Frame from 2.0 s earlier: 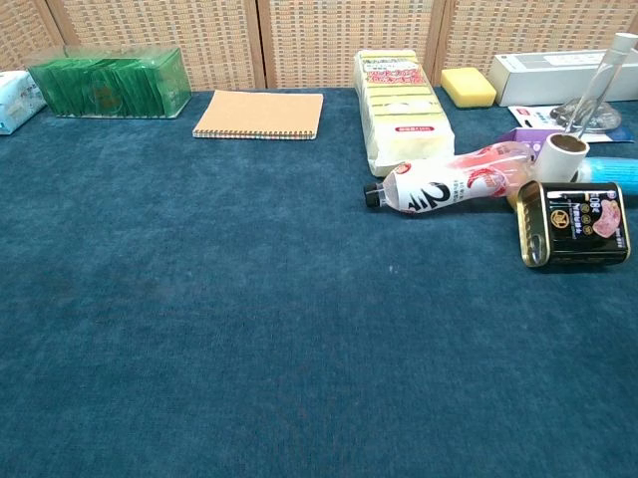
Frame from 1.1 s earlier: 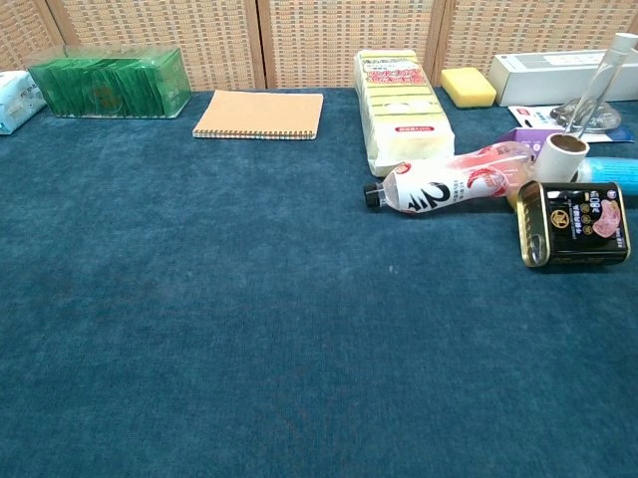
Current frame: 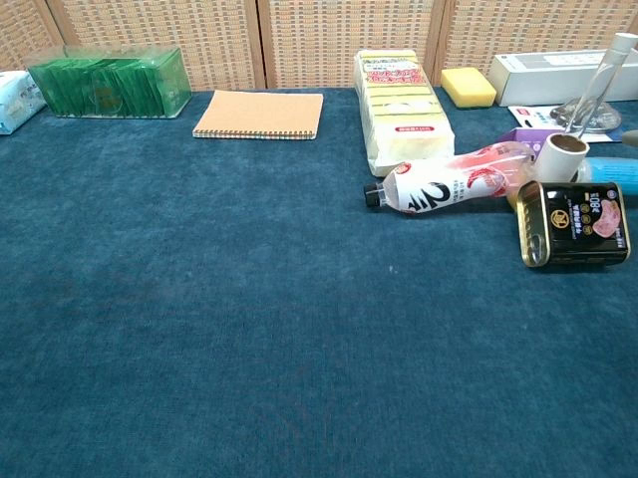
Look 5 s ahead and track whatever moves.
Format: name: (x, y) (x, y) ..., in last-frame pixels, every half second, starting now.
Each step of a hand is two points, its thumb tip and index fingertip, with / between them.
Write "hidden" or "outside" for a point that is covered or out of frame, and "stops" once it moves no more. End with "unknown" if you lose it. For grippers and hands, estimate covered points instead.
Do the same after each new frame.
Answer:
right hand: (623, 137)/(636, 65) (602, 139)/(620, 64) (572, 143)/(592, 71) (579, 141)/(594, 81) (576, 137)/(587, 84) (574, 135)/(584, 87) (585, 130)/(596, 89) (579, 129)/(593, 90) (573, 127)/(590, 92) (570, 128)/(586, 97) (569, 127)/(588, 102)

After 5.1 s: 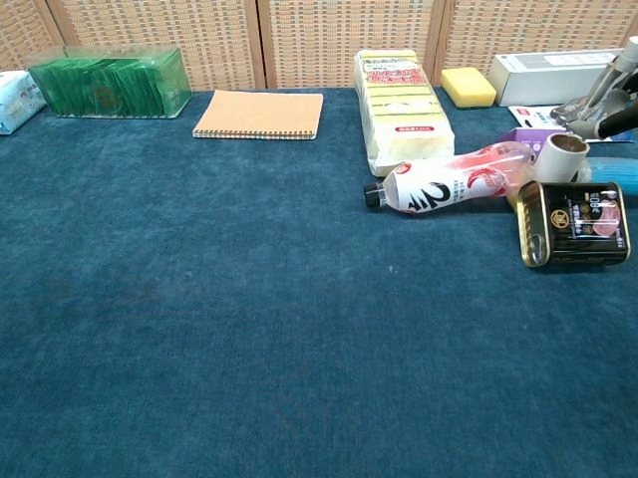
glass test tube with white stopper: (594, 109) (597, 104) (604, 95) (614, 84) (625, 75) (636, 65) (636, 40) hidden hidden hidden hidden
right hand: (569, 126)/(588, 103) (572, 122)/(590, 99) (583, 110)/(602, 87) (596, 97)/(615, 71) (612, 81)/(632, 54) (629, 61)/(636, 34) outside outside outside outside outside

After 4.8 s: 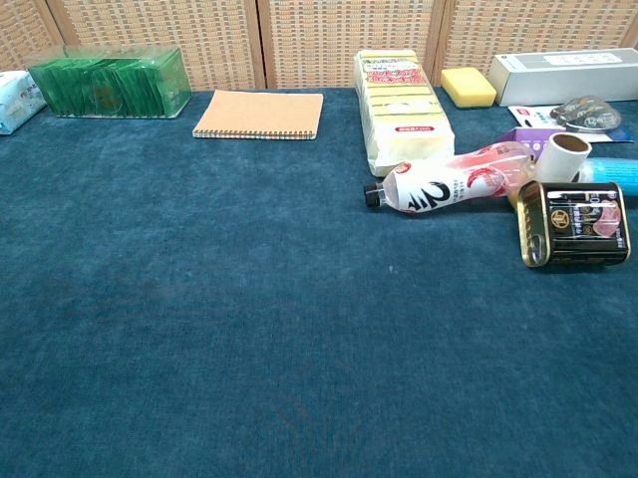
glass test tube with white stopper: hidden (636, 134) (636, 159) (636, 173) (636, 131) (636, 154) (636, 134) (612, 90) (597, 67) (595, 61) (599, 79)
right hand: outside outside outside outside (625, 109)/(636, 75) (633, 134)/(636, 100) (611, 113)/(634, 66) (580, 43)/(620, 18) (569, 18)/(603, 0) (566, 20)/(598, 3) (570, 42)/(602, 23)

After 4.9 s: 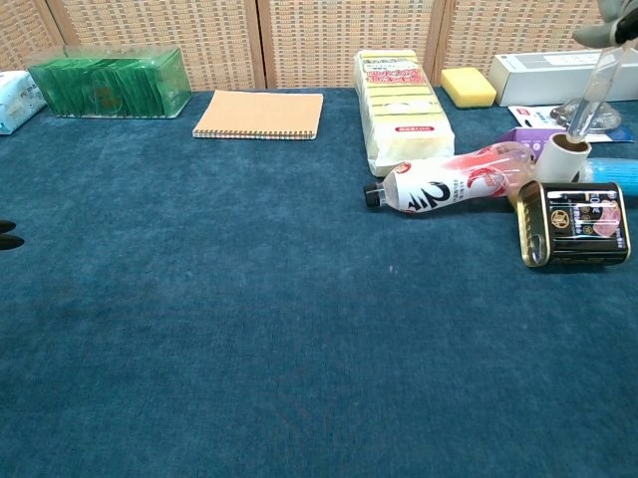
glass test tube with white stopper: (602, 76) (586, 91) (570, 101) (564, 109) (566, 114) (570, 113) stops
right hand: (574, 36)/(606, 16) (552, 69)/(583, 52) (533, 93)/(561, 77) (524, 109)/(550, 94) (527, 118)/(537, 100) (540, 118)/(534, 84) (559, 110)/(550, 62) (594, 101)/(583, 42) outside outside outside
left hand: (0, 275)/(23, 241) (0, 276)/(24, 242) (0, 275)/(23, 241) (0, 275)/(24, 242) (0, 275)/(23, 241) (0, 274)/(22, 240) (0, 272)/(20, 238) (0, 269)/(18, 235) (0, 263)/(14, 229) (0, 260)/(8, 226) outside

